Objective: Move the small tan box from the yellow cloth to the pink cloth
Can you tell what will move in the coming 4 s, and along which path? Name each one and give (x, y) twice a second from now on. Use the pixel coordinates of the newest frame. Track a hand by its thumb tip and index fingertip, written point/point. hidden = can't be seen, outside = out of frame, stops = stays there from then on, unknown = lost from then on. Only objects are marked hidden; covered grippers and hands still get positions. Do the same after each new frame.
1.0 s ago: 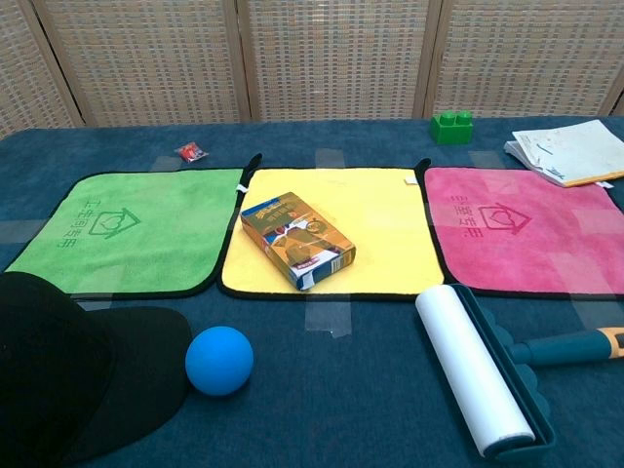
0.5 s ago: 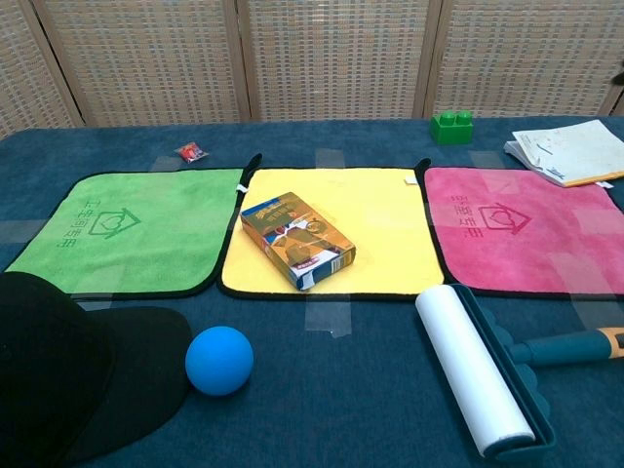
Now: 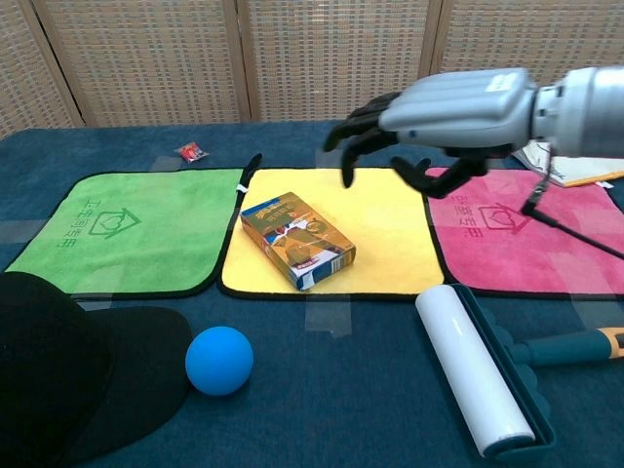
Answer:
small tan box: (297, 240) (297, 240) (299, 240) (338, 224) (390, 212) (443, 203) (497, 200) (512, 200) (512, 200)
five-fingered robot hand: (395, 162)/(347, 185) (297, 235)/(264, 257) (289, 242)/(267, 262) (324, 227)/(316, 245) (369, 208)/(366, 229) (420, 193)/(419, 217) (481, 190)/(481, 214) (502, 172)/(497, 201) outside

